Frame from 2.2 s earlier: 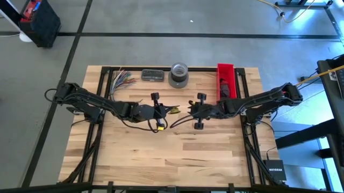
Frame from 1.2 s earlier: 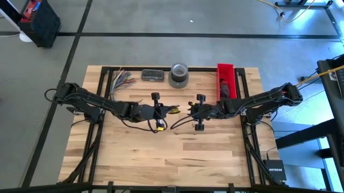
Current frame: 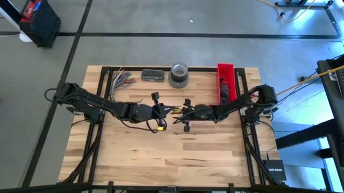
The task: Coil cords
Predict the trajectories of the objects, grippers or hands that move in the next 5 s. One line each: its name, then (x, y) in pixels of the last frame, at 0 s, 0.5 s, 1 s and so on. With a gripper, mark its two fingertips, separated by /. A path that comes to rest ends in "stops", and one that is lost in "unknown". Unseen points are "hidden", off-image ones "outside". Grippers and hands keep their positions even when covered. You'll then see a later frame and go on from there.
robot's right gripper: (173, 117)/(173, 114) (170, 116)/(170, 112) (178, 113)/(178, 109) (175, 114)/(176, 111) (171, 119)/(171, 115) (168, 119)/(168, 115) (169, 121)/(169, 118) (171, 127)/(171, 121) (170, 125)/(169, 120) (170, 131)/(169, 125) (168, 128)/(167, 123)

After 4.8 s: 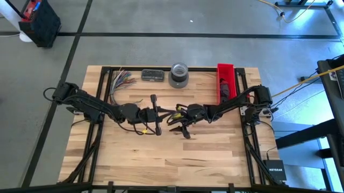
yellow coiled cord: (177, 115) (177, 115) (176, 115) (170, 114) (171, 110) (171, 105) (174, 104) (177, 105) (179, 107) (177, 109) (175, 110)
robot's left gripper: (175, 111)/(175, 111) (175, 111)/(175, 111) (175, 111)/(175, 111) (168, 112)/(168, 112) (167, 105)/(167, 105) (167, 98)/(167, 98) (176, 101)/(176, 101) (177, 98)/(177, 98) (180, 102)/(180, 102) (177, 104)/(177, 104) (172, 109)/(172, 109)
robot's right gripper: (169, 131)/(168, 125) (168, 128)/(167, 124) (167, 126)/(166, 126) (176, 114)/(176, 113) (181, 111)/(181, 111) (180, 112)/(180, 112) (175, 114)/(175, 114) (172, 117)/(172, 117) (171, 116)/(171, 116) (171, 115)/(171, 115) (174, 111)/(174, 111)

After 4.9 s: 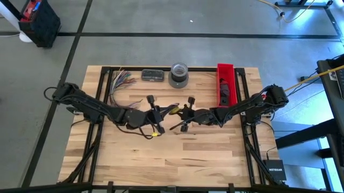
robot's right gripper: (174, 111)/(174, 111) (174, 114)/(175, 111) (180, 117)/(181, 111) (175, 119)/(175, 114) (169, 121)/(169, 116) (173, 114)/(173, 114) (180, 112)/(180, 112) (178, 114)/(178, 114) (172, 118)/(172, 117) (172, 117)/(172, 115) (185, 115)/(185, 108)

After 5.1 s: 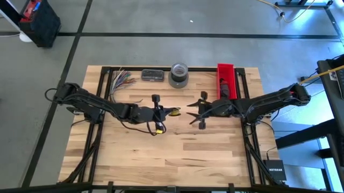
yellow coiled cord: (175, 113) (176, 118) (176, 117) (178, 118) (175, 106) (174, 104) (174, 104) (173, 103) (174, 105) (173, 106) (173, 102)
robot's left gripper: (173, 109)/(173, 109) (174, 114)/(174, 114) (174, 115)/(174, 115) (178, 117)/(178, 117) (172, 108)/(172, 108) (172, 103)/(172, 103) (169, 99)/(169, 99) (169, 101)/(169, 101) (170, 102)/(170, 102) (170, 102)/(170, 102) (169, 107)/(169, 107)
robot's right gripper: (186, 113)/(187, 106) (188, 106)/(189, 100) (185, 115)/(185, 109) (183, 122)/(182, 116) (194, 114)/(194, 108) (188, 111)/(188, 107) (182, 109)/(184, 101) (175, 114)/(176, 107) (170, 116)/(170, 110) (167, 116)/(167, 115) (183, 111)/(183, 111)

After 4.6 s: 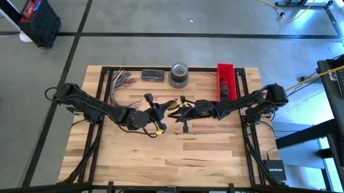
yellow coiled cord: (173, 106) (173, 100) (173, 95) (172, 91) (170, 97) (169, 103) (168, 108) (169, 109) (169, 108) stops
robot's left gripper: (170, 103)/(170, 103) (169, 107)/(169, 107) (170, 104)/(170, 104) (167, 91)/(167, 91) (164, 100)/(164, 100) (163, 104)/(163, 104) (164, 104)/(164, 104) stops
robot's right gripper: (168, 117)/(168, 116) (187, 110)/(187, 110) (180, 118)/(180, 118) (180, 126)/(180, 126) (202, 104)/(202, 104) (200, 112)/(201, 107) (199, 106)/(201, 99) (187, 110)/(189, 102) (182, 114)/(183, 105) (179, 116)/(179, 109) (178, 110)/(178, 110)

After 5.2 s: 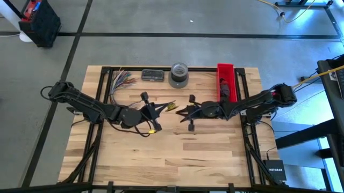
yellow coiled cord: (172, 107) (168, 108) (164, 109) (162, 113) (160, 116) (159, 115) (160, 114) (160, 114) (161, 112) (164, 106) (167, 103)
robot's left gripper: (167, 104)/(167, 104) (165, 100)/(165, 100) (161, 105)/(161, 105) (161, 109)/(161, 109) (157, 113)/(157, 113) (157, 111)/(157, 111) (157, 111)/(157, 111) (157, 111)/(157, 111) (158, 109)/(158, 109) (162, 103)/(162, 103) (165, 100)/(165, 100)
robot's right gripper: (176, 113)/(176, 112) (171, 121)/(171, 121) (187, 110)/(187, 110) (183, 112)/(183, 112) (190, 113)/(191, 106) (189, 112)/(191, 105) (185, 110)/(187, 103) (180, 112)/(181, 105) (176, 114)/(176, 107) (179, 110)/(179, 103) (175, 112)/(176, 105)

